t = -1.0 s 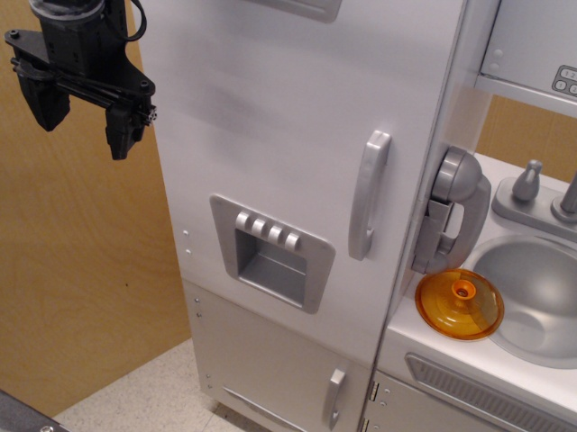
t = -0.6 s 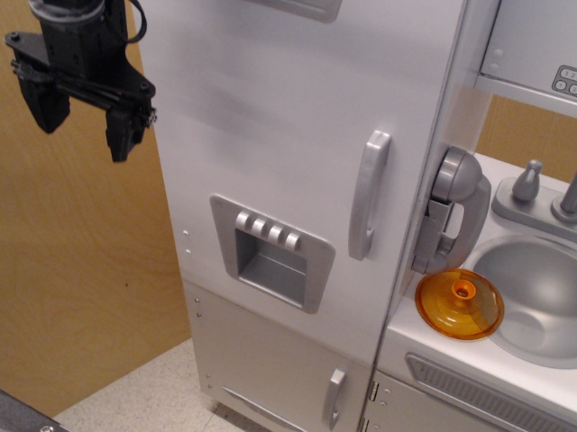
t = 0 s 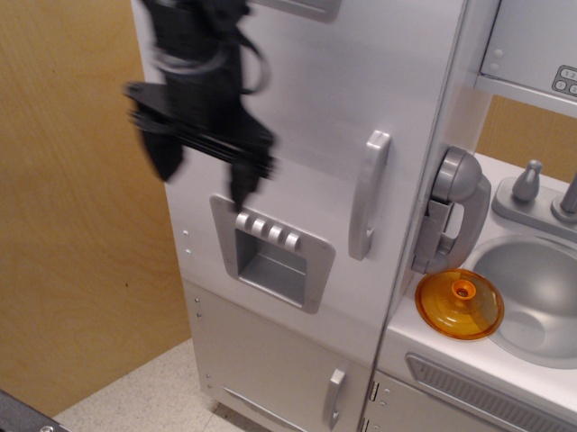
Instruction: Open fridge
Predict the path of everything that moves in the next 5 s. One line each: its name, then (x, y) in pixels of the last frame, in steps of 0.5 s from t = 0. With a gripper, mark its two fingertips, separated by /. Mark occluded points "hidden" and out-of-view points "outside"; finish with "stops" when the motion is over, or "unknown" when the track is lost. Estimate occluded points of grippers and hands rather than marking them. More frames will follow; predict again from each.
white upper fridge door with handle: (293, 162) (293, 162) (293, 162) (293, 162) (280, 170) (265, 179) (254, 185) (250, 186) (248, 186) (249, 186) (235, 194)
black two-finger gripper: (166, 181)/(238, 211) (277, 193)/(349, 224) (317, 183)/(382, 208) (346, 188)/(381, 202) (300, 208)/(342, 223) (237, 229)/(298, 250) (221, 268)/(295, 298) (274, 334)/(353, 377) (346, 338)/(428, 382) (361, 282)/(442, 316) (340, 252)/(421, 282)

